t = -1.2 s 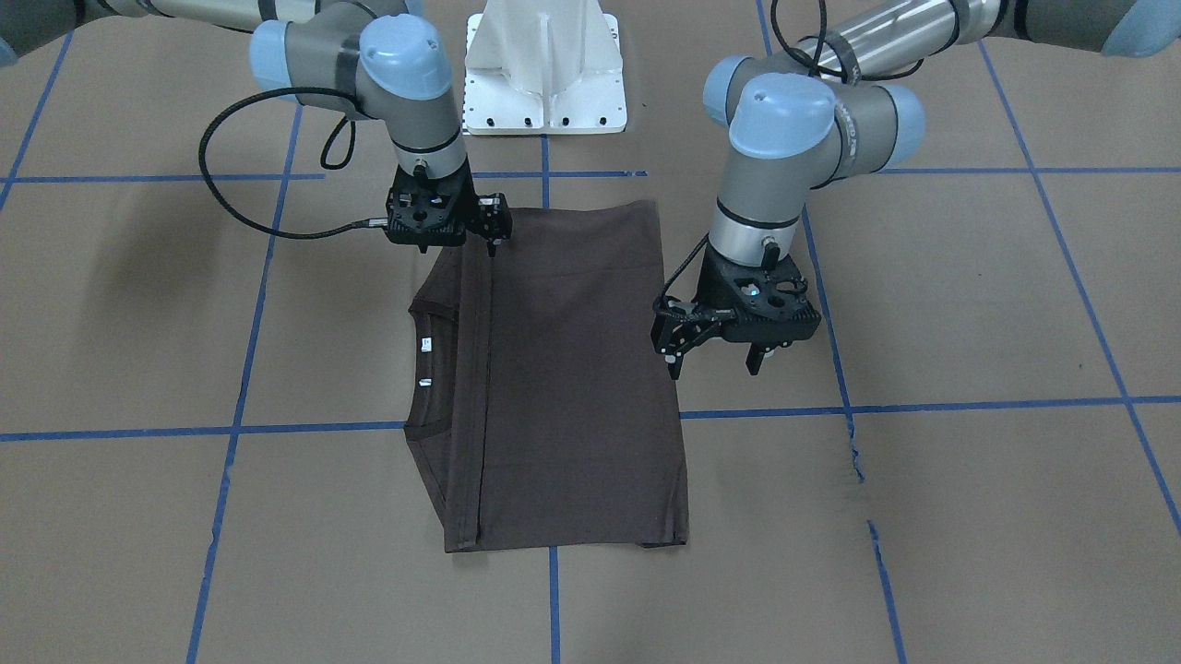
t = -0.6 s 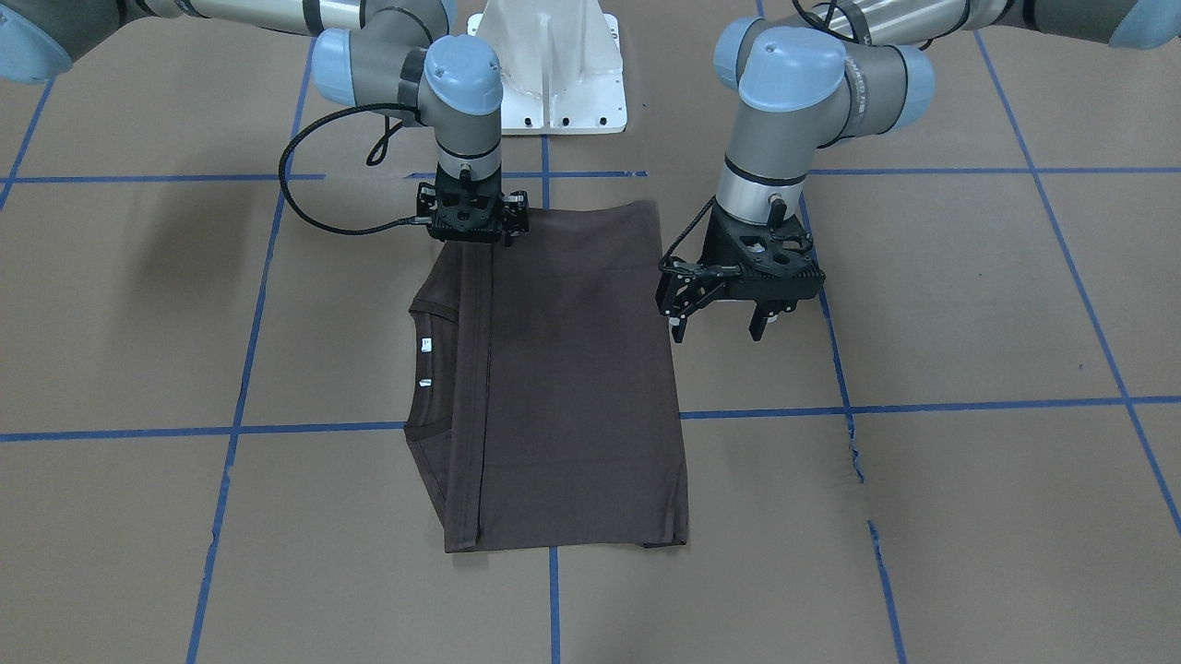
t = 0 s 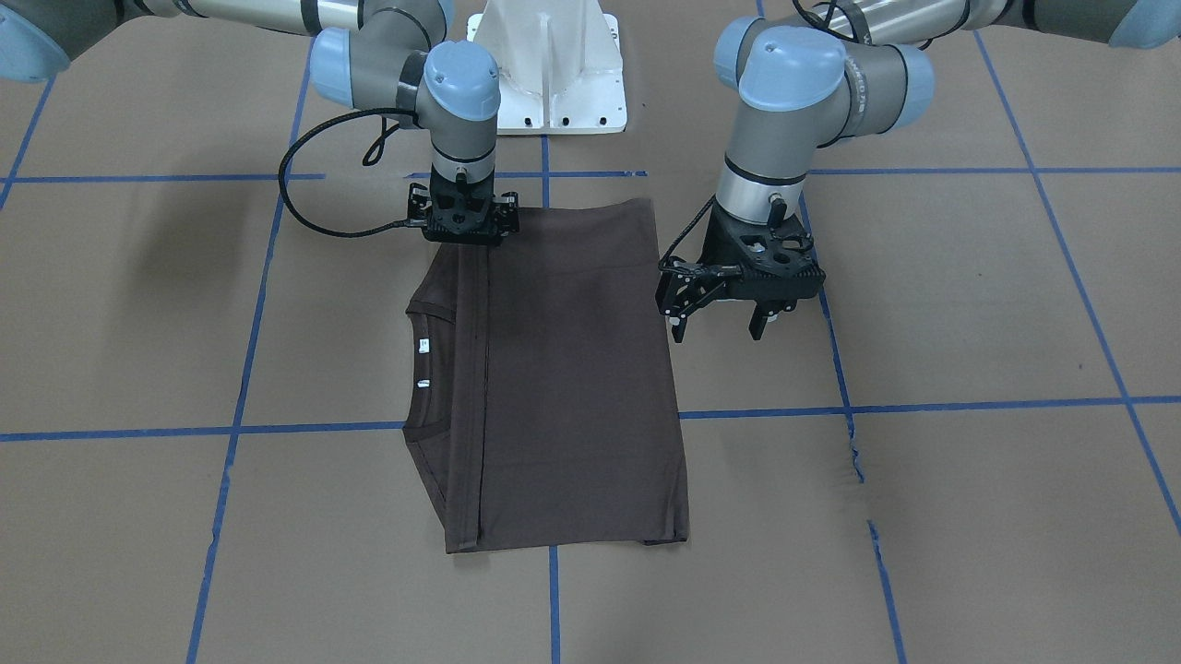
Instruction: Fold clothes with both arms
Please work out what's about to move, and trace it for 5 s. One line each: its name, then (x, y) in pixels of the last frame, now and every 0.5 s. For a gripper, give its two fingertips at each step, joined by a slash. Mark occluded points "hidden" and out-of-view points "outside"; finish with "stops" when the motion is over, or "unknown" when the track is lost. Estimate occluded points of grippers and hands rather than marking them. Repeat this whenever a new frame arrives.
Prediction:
robot's left gripper: (751, 339)/(680, 340) (751, 339)/(680, 341) (752, 340)/(681, 342) (752, 340)/(681, 342) (751, 339)/(680, 341) (750, 338)/(679, 340) (745, 336)/(674, 337) (739, 333)/(669, 335) (734, 322)/(665, 324) (689, 235)/(635, 249) (654, 199)/(608, 218)
robot's right gripper: (493, 243)/(435, 239) (486, 240)/(427, 236) (484, 240)/(425, 235) (488, 240)/(429, 236) (485, 240)/(426, 235) (478, 244)/(418, 239) (455, 242)/(395, 236) (413, 240)/(351, 231) (421, 242)/(355, 237) (462, 217)/(395, 220) (470, 209)/(402, 214)

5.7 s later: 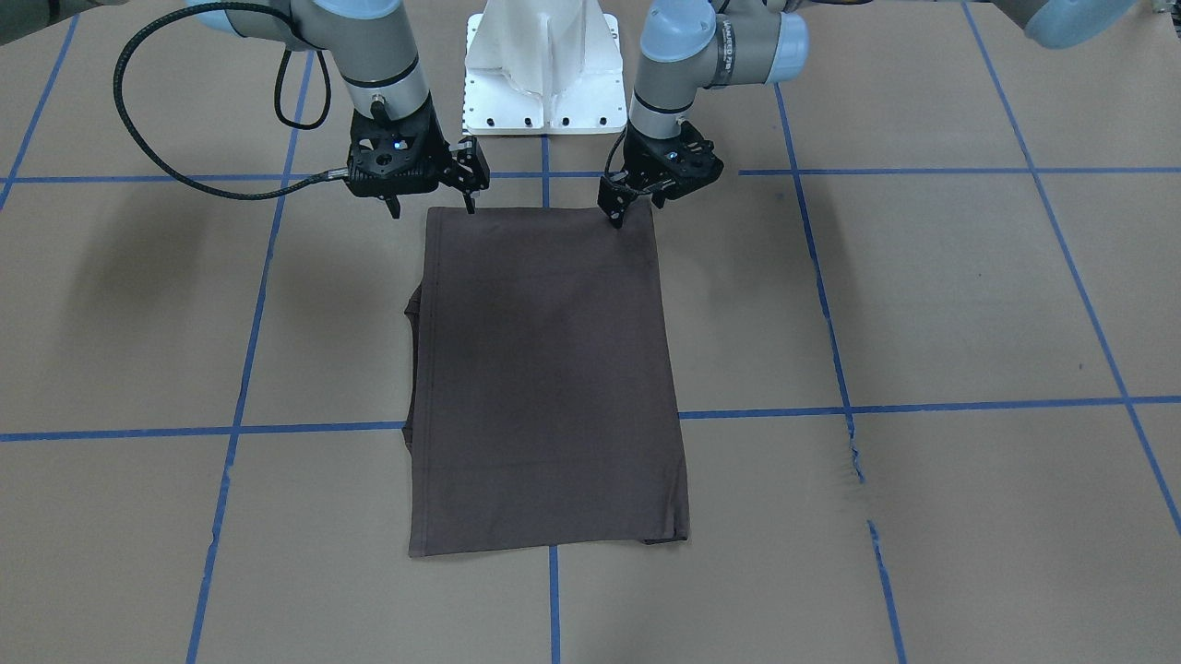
robot's left gripper: (655, 209)/(616, 226) (647, 214)/(620, 225) (632, 215)/(631, 216) (634, 207)/(633, 207) stops
robot's right gripper: (469, 211)/(401, 216) (468, 212)/(400, 216) (468, 210)/(400, 214) (486, 193)/(425, 181) (498, 215)/(452, 188) (492, 229)/(450, 199) (488, 233)/(447, 202) (488, 231)/(447, 201) (485, 230)/(456, 209) (475, 224)/(474, 224) (485, 219)/(484, 218)

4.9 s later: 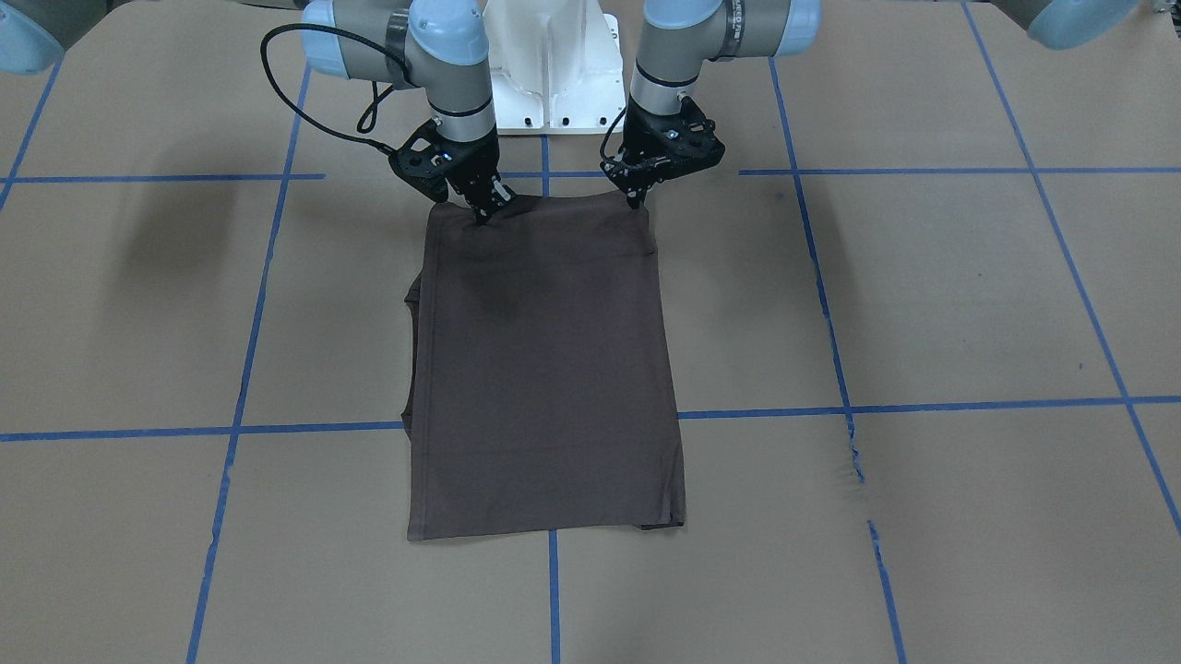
dark brown T-shirt: (544, 367) (549, 349) (561, 315) (571, 293) (573, 315) (576, 337) (576, 348) stops
robot's left gripper: (635, 207)/(634, 207) (634, 170)/(632, 171) (631, 108)/(629, 108) (642, 133)/(641, 133) (665, 233)/(664, 233) (677, 302)/(676, 303) (695, 337)/(686, 341) (794, 459)/(739, 481) (916, 474)/(841, 489) outside/(1155, 410) outside
robot's right gripper: (482, 222)/(481, 222) (487, 200)/(486, 200) (494, 153)/(493, 153) (492, 191)/(490, 191) (518, 280)/(517, 280) (515, 329)/(514, 328) (526, 386)/(508, 375) (481, 507)/(427, 469) (293, 552)/(223, 519) outside outside

